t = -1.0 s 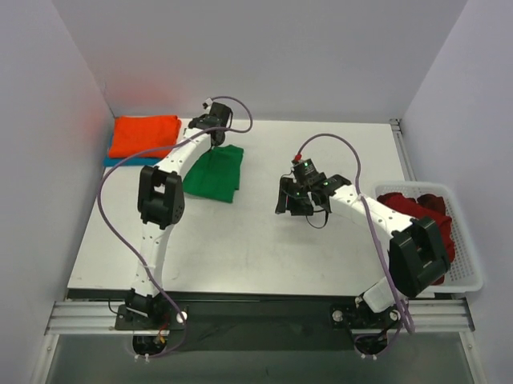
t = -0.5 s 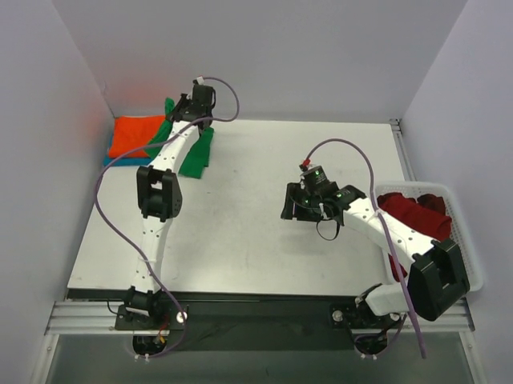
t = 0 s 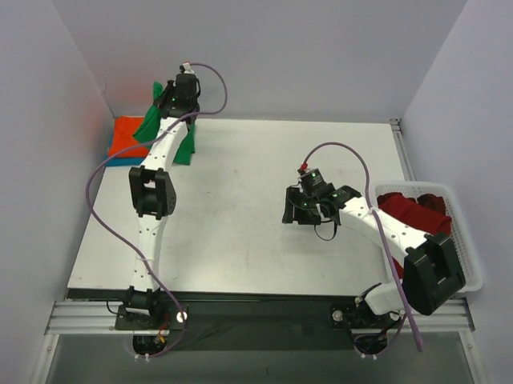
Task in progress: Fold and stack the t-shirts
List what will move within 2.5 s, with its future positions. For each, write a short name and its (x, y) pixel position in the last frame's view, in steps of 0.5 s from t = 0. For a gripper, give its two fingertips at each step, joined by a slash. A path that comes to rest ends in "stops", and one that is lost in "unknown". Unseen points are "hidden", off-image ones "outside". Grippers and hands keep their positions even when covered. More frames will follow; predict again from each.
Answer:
green folded t-shirt: (167, 130) (159, 127) (150, 129) (145, 132) stops
robot's left gripper: (155, 103)/(155, 103) (143, 97)/(143, 97) (127, 101)/(127, 101) (97, 107)/(121, 106) (155, 123)/(179, 119) (228, 176)/(255, 177)
robot's right gripper: (284, 220)/(299, 221) (284, 223)/(299, 224) (282, 222)/(297, 222) (282, 223)/(297, 223) (283, 212)/(301, 212) (295, 207)/(318, 208)

